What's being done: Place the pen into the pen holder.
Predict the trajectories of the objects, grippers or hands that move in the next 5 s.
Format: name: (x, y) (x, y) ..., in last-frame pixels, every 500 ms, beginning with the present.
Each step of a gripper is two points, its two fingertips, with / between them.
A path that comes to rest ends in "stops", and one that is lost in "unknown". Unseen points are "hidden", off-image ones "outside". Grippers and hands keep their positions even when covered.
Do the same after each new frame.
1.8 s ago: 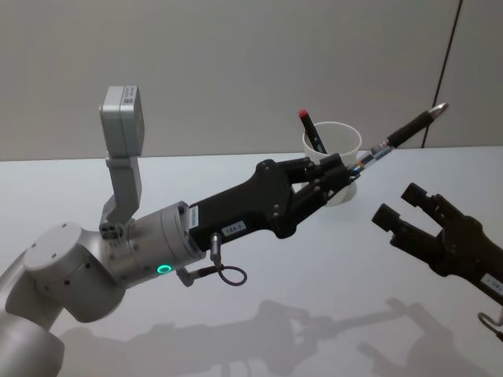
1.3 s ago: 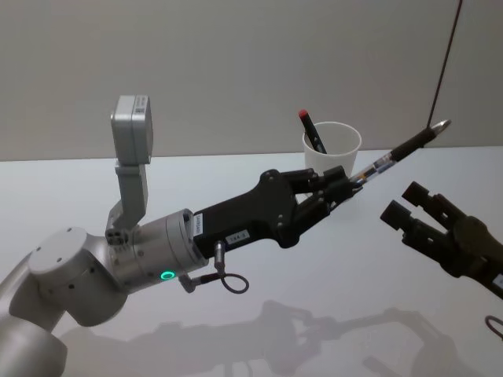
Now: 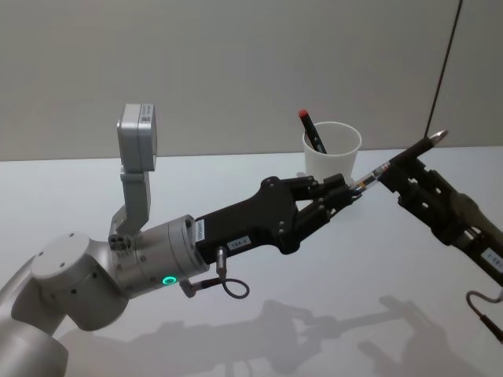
black and clear ballpoint pen: (385, 168) (385, 168) (385, 169) (385, 169) (387, 172) (389, 188) (390, 194) (391, 192) (409, 171) (416, 133) (411, 89)
left gripper: (343, 181)/(351, 196) (343, 181)/(351, 196) (343, 181)/(351, 196) (343, 181)/(351, 196) (343, 181)/(351, 196) (343, 181)/(351, 196) (343, 176)/(355, 200) (339, 168)/(360, 210) stops
right gripper: (383, 173)/(398, 159) (382, 161)/(401, 155) (384, 153)/(406, 150) (386, 149)/(403, 147) (391, 150)/(399, 147) (393, 151)/(400, 147) (393, 151)/(401, 147) (395, 150)/(402, 146) (411, 132)/(419, 128) (416, 98)/(425, 93) (410, 57)/(420, 51)

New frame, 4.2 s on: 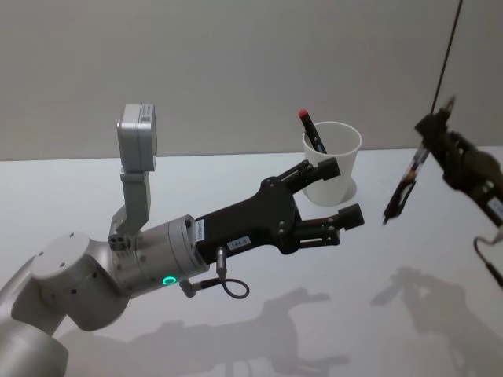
black and clear ballpoint pen: (419, 160) (414, 115) (409, 71) (377, 71) (355, 87) (342, 102) (328, 135) (321, 154) stops
left gripper: (337, 167)/(361, 213) (337, 167)/(361, 213) (337, 167)/(361, 213) (337, 167)/(361, 213) (337, 167)/(361, 213) (337, 167)/(361, 213) (337, 167)/(361, 213) (337, 167)/(361, 213) (337, 167)/(361, 213) (337, 167)/(361, 213) (320, 164)/(352, 205)
right gripper: (420, 123)/(428, 119) (413, 82)/(423, 76) (407, 40)/(417, 34) (371, 43)/(381, 37) (346, 61)/(357, 55) (331, 78)/(342, 71) (319, 86)/(338, 75) (309, 93)/(343, 73) (317, 95)/(359, 73) (336, 96)/(380, 75) (350, 120)/(398, 101)

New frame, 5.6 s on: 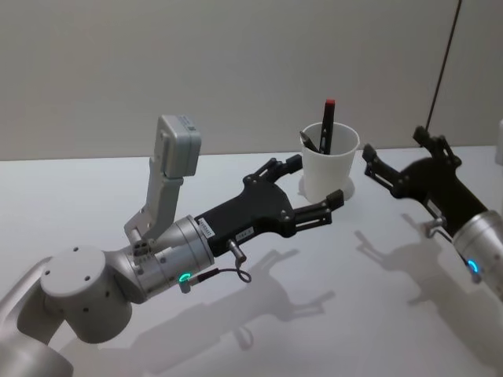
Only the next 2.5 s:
left gripper: (300, 161)/(342, 196) (273, 153)/(319, 185) (245, 145)/(296, 173) (216, 133)/(270, 160) (209, 131)/(264, 157) (208, 130)/(262, 156)
right gripper: (367, 149)/(418, 132) (379, 165)/(432, 149) (388, 175)/(443, 159) stops

